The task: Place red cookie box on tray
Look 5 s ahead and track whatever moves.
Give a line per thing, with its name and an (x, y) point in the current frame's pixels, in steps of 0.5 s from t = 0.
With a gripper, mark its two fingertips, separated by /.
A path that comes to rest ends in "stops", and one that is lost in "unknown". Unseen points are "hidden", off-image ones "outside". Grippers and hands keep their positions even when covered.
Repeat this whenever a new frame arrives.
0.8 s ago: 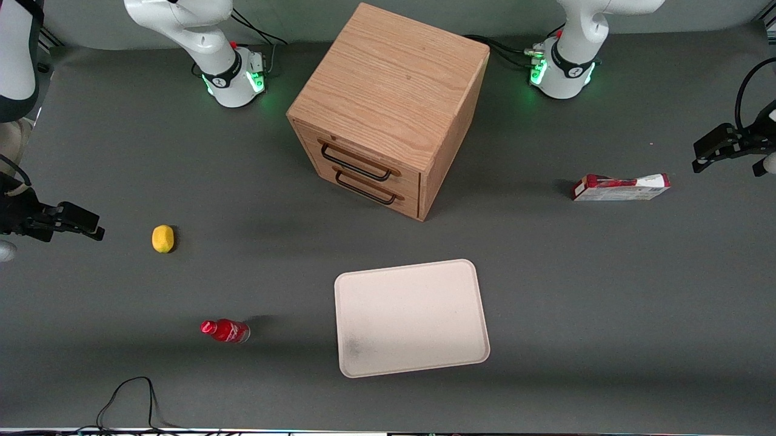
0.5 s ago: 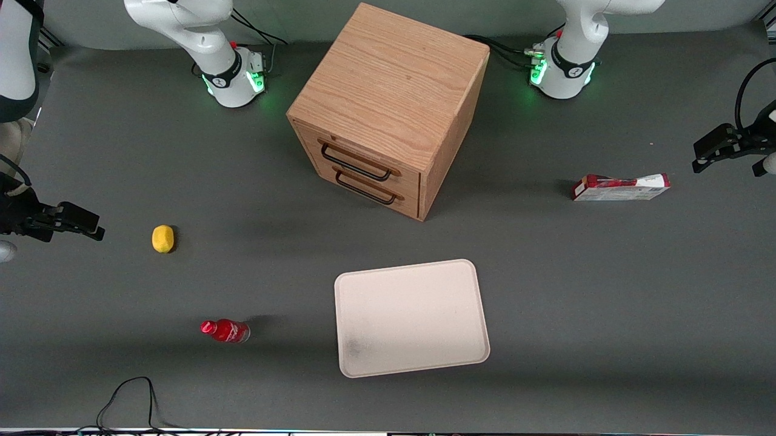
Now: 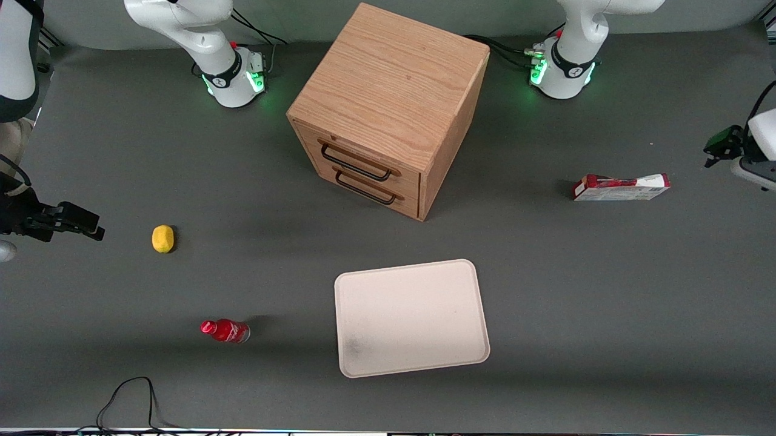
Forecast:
red cookie box: (621, 188) (621, 188) (621, 188) (621, 188) (621, 188) (622, 193) (615, 199) (591, 218) (511, 276) (478, 308) (470, 317)
right gripper: (707, 166)/(704, 151) (715, 184)/(693, 156) (669, 186)/(650, 152) (645, 200)/(634, 171) (633, 200)/(624, 175) (632, 196)/(628, 183) (629, 200)/(624, 190) (604, 209)/(595, 199) (520, 277)/(505, 273) (486, 309)/(468, 307) (478, 316)/(457, 316)

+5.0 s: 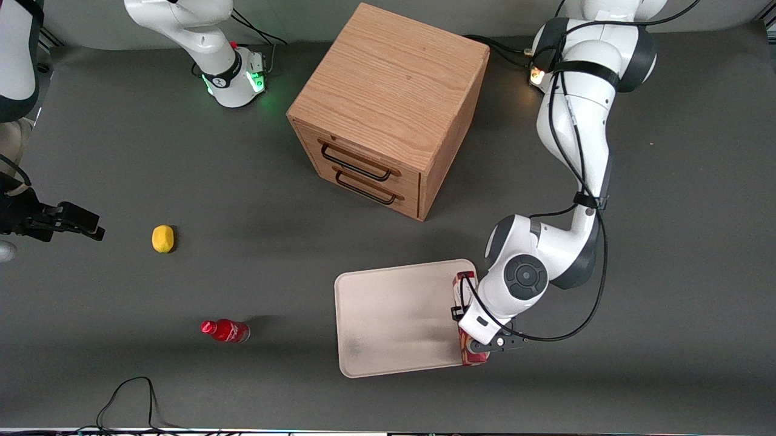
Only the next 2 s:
right gripper: (478, 316)/(457, 316) (481, 317)/(455, 317) (538, 278)/(527, 269) (623, 212)/(622, 198) (668, 179)/(669, 161)

